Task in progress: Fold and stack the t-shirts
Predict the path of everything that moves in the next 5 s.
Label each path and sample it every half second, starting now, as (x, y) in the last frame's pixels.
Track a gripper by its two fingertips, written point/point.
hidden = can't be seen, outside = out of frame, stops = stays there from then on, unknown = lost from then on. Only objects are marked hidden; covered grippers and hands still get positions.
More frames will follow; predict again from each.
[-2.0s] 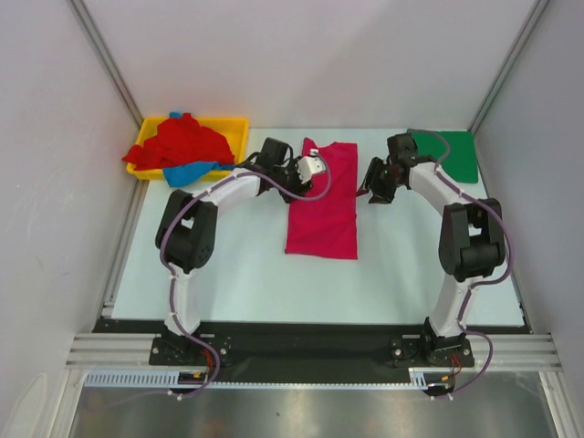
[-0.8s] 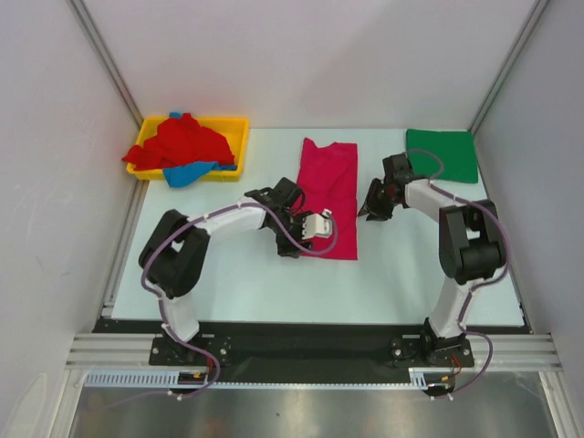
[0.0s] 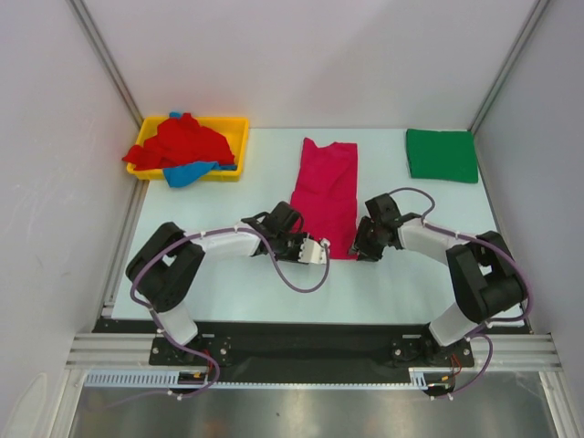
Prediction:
magenta t-shirt: (325, 201) (325, 229) (319, 254) (318, 248) (319, 238) (319, 235) (319, 235) (321, 232) (338, 212) (374, 177) (400, 155)
robot's left gripper: (298, 249)/(297, 258) (290, 259)/(290, 259) (266, 292)/(266, 292) (290, 224)/(290, 224) (303, 200)/(303, 200) (300, 178)/(308, 194) (289, 203)/(299, 213) (286, 210)/(296, 220) (265, 195)/(276, 205) (252, 192)/(265, 202) (252, 181)/(267, 195)
robot's right gripper: (349, 253)/(358, 257) (354, 265)/(354, 265) (341, 313)/(341, 313) (354, 251)/(354, 251) (363, 226)/(363, 226) (367, 204)/(378, 213) (348, 236)/(371, 247) (344, 233)/(350, 237) (358, 201)/(358, 201) (396, 153)/(396, 153) (420, 140)/(420, 140)

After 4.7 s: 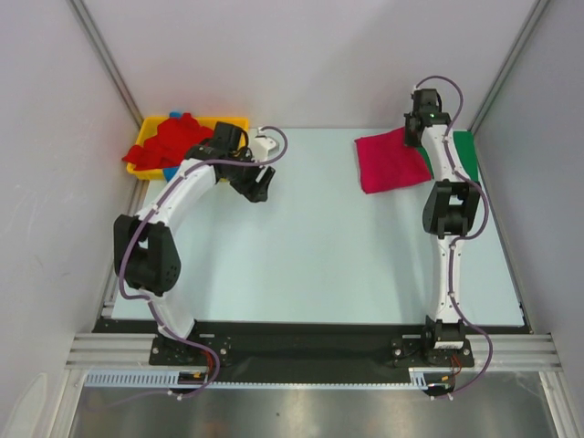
magenta t-shirt: (391, 161) (407, 151) (428, 147) (434, 134) (443, 136) (448, 147) (449, 150) (450, 150) (450, 149) (453, 148) (458, 149)
robot's left gripper: (252, 186)/(266, 199) (251, 182)/(266, 196) (249, 182)/(265, 196) (248, 181)/(263, 196) (246, 181)/(262, 196) (242, 185)/(257, 200) (241, 187)/(256, 201) (239, 188)/(255, 203) (237, 187)/(253, 202) stops
robot's right gripper: (411, 146)/(411, 146) (427, 134)/(427, 134) (449, 131)/(449, 131) (452, 115)/(452, 115) (467, 119)/(467, 119) (470, 136)/(479, 136) (463, 150)/(482, 156) (464, 173)/(474, 183) (468, 181)/(470, 183) (489, 166)/(489, 166) (494, 171)/(496, 172)

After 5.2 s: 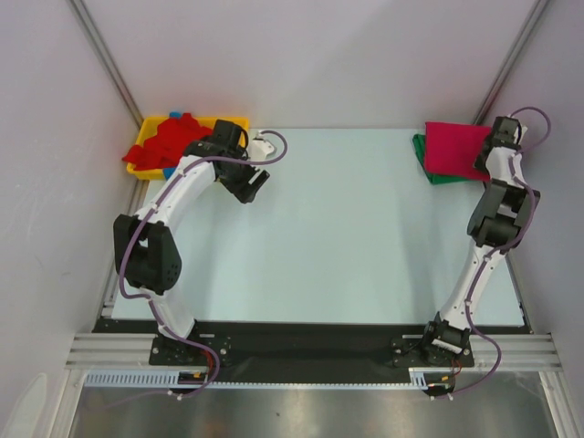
robot's right gripper: (484, 172)/(502, 178) (427, 153)/(448, 149) (433, 166)/(440, 164) (441, 165)/(441, 165) (454, 172)/(454, 172) (428, 182)/(447, 172) (430, 159)/(446, 155) (428, 159)/(431, 158) (422, 157)/(428, 155) (454, 136)/(467, 136) (478, 162)/(478, 162)

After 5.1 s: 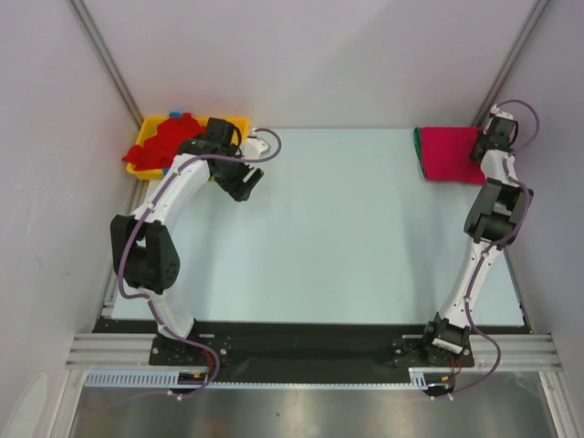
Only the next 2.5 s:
robot's left gripper: (232, 182)/(247, 198) (230, 182)/(246, 198) (229, 182)/(245, 198) (212, 208)/(232, 226) (195, 230)/(218, 244) (193, 228)/(217, 243)
robot's right gripper: (479, 158)/(479, 158) (492, 161)/(492, 161) (491, 165)/(491, 165) (423, 181)/(445, 185) (403, 221)/(433, 231) (396, 228)/(425, 238)

